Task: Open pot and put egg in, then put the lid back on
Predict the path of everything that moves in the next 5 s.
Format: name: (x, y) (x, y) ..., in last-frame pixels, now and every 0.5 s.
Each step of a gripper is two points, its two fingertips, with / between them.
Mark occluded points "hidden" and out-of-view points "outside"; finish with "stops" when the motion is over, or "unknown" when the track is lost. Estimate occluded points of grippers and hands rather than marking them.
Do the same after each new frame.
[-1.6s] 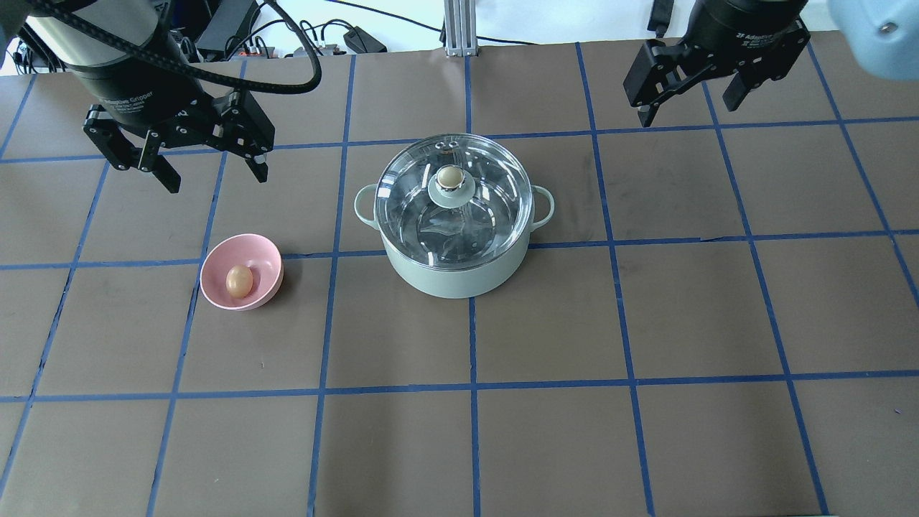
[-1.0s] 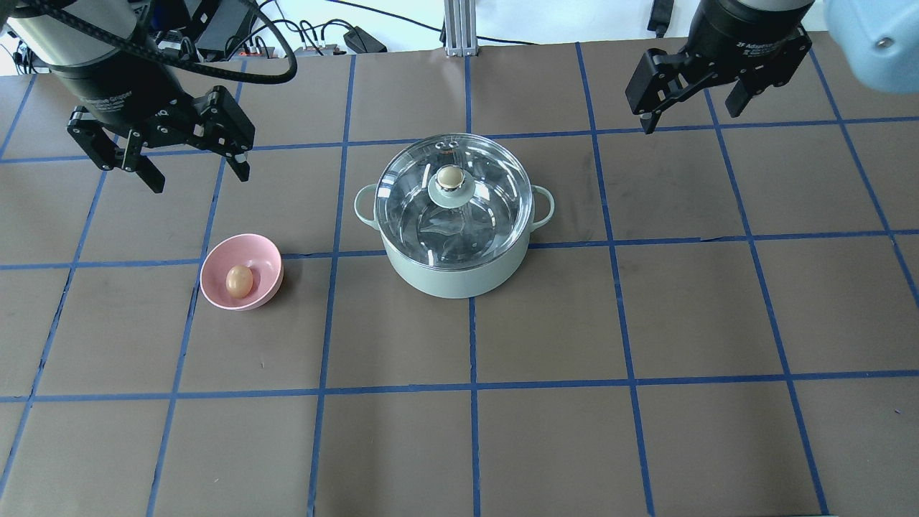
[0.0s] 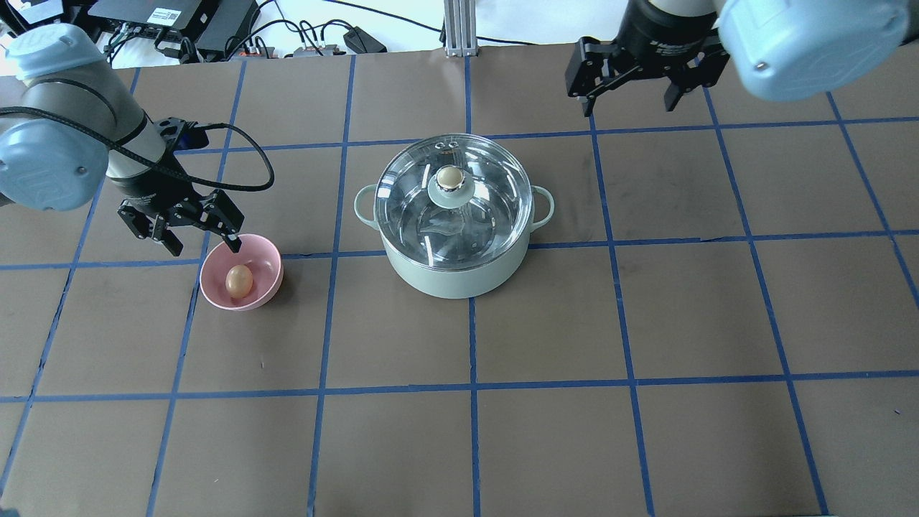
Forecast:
glass pot lid: (454, 200) (454, 200) (454, 200) (454, 200) (454, 200) (457, 200) (453, 191) (500, 168) (619, 155) (713, 153) (749, 152)
brown egg: (240, 281) (240, 281) (240, 281) (240, 281) (240, 281) (240, 281) (244, 281) (246, 281) (241, 258) (274, 213) (369, 182)
robot's left gripper: (184, 253)/(238, 249) (206, 265)/(256, 262) (214, 261)/(264, 258) (215, 260)/(264, 257) (218, 269)/(268, 263) (219, 279)/(269, 273) (230, 283)/(265, 280) (236, 284)/(261, 282) (228, 265)/(255, 263) (247, 210)/(276, 208) (359, 167)/(388, 164)
robot's right gripper: (583, 110)/(657, 106) (489, 126)/(555, 130) (444, 151)/(504, 159) (433, 169)/(490, 178) (435, 175)/(489, 184) (446, 179)/(476, 184) (436, 167)/(467, 171) (478, 143)/(511, 145) (606, 120)/(645, 119) (699, 124)/(742, 120) (729, 123)/(773, 117)

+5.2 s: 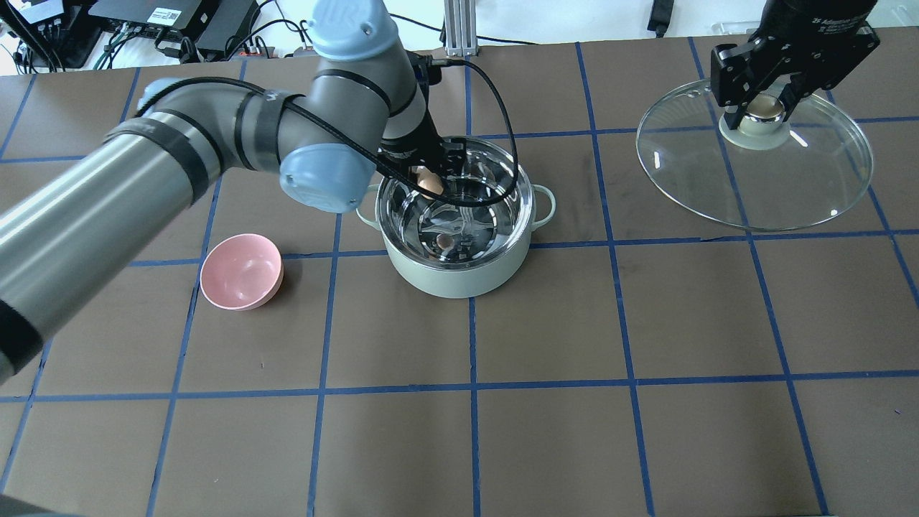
glass pot lid: (754, 151) (756, 150) (758, 150) (741, 148) (672, 141) (603, 135) (516, 152) (463, 177) (456, 184) (454, 190) (452, 194)
brown egg: (428, 181) (442, 196) (456, 212) stops
robot's left gripper: (416, 180)/(444, 179) (448, 210)/(474, 211) (444, 210)/(478, 212) (407, 196)/(467, 197) (290, 215)/(364, 213) (215, 197)/(292, 196) (196, 195)/(274, 193) stops
robot's right gripper: (734, 123)/(778, 116) (738, 122)/(782, 115) (738, 121)/(782, 114) (737, 121)/(781, 114) (715, 111)/(759, 107) (612, 100)/(652, 100) (501, 122)/(536, 127) (452, 152)/(483, 159) (446, 159)/(476, 168) (444, 170)/(474, 178) (444, 172)/(474, 180)

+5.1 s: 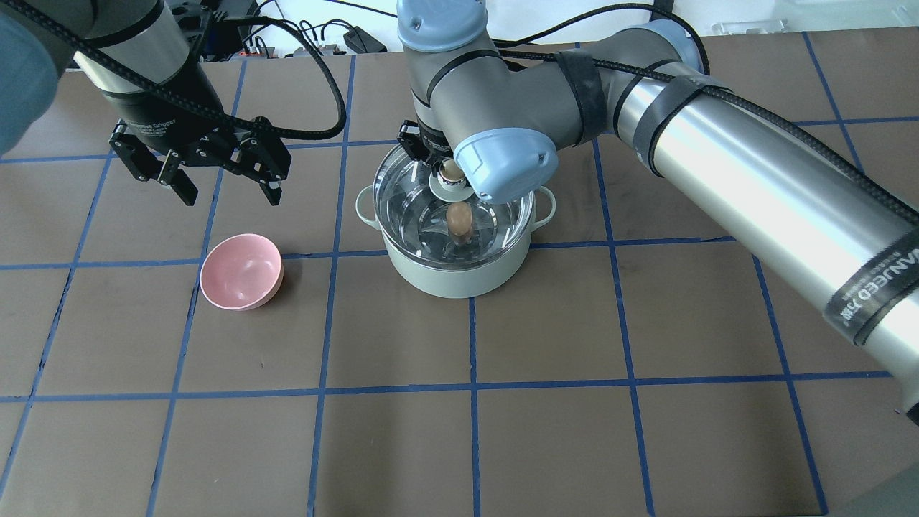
robot's right gripper: (444, 172)/(474, 180) (431, 164)/(485, 179) (472, 134)/(534, 142) (584, 127)/(660, 125) (612, 150)/(690, 143) (621, 144)/(699, 136) (624, 140)/(703, 131) (628, 143)/(706, 136) stops

